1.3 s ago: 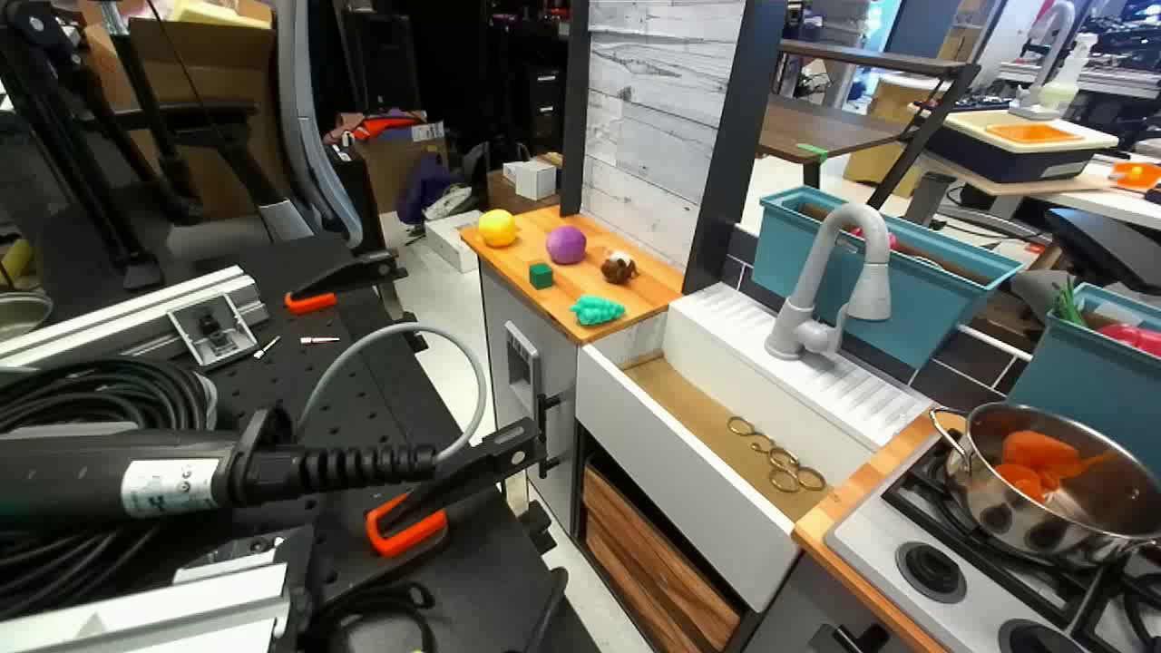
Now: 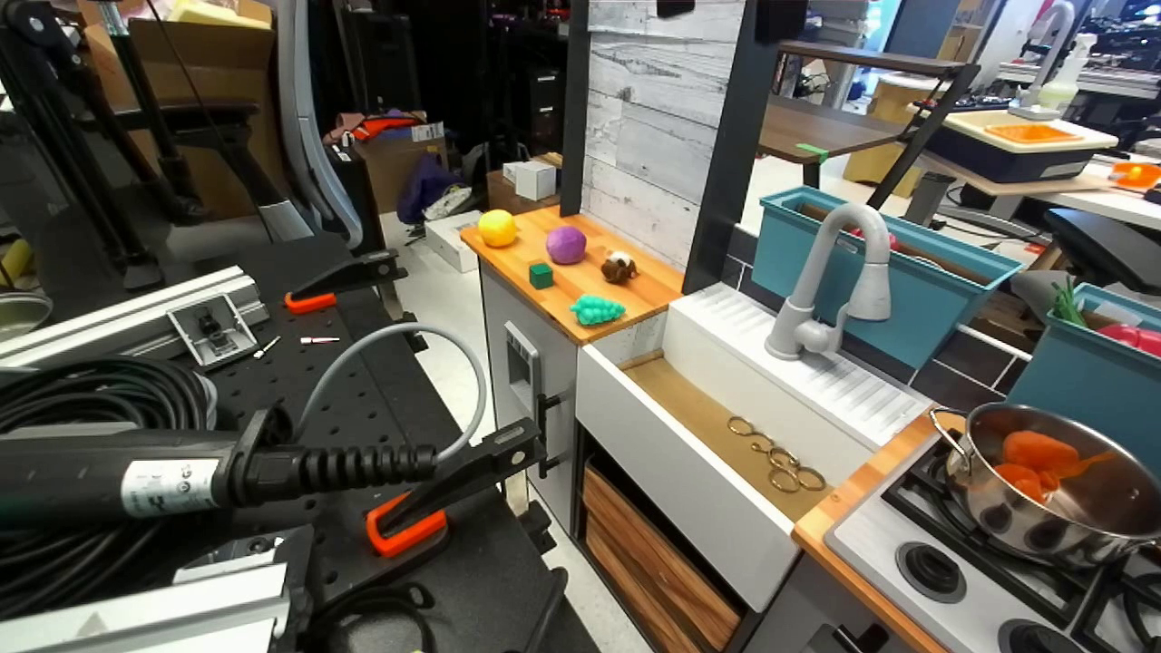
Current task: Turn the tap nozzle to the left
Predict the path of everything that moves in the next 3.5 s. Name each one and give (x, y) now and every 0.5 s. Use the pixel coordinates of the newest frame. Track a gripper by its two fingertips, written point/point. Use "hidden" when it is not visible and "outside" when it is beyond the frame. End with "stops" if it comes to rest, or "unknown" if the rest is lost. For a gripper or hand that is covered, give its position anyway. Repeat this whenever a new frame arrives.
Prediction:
grey toy tap: (829, 283) (829, 283) (829, 283) (828, 283) (819, 284) (800, 282) (789, 279) (789, 279)
robot gripper: (673, 16)/(773, 40) (757, 165)/(861, 194) (819, 255)/(924, 288) (821, 257)/(914, 291) (801, 252)/(869, 283) (777, 239)/(823, 266) (760, 229)/(805, 258) (760, 227)/(809, 258)

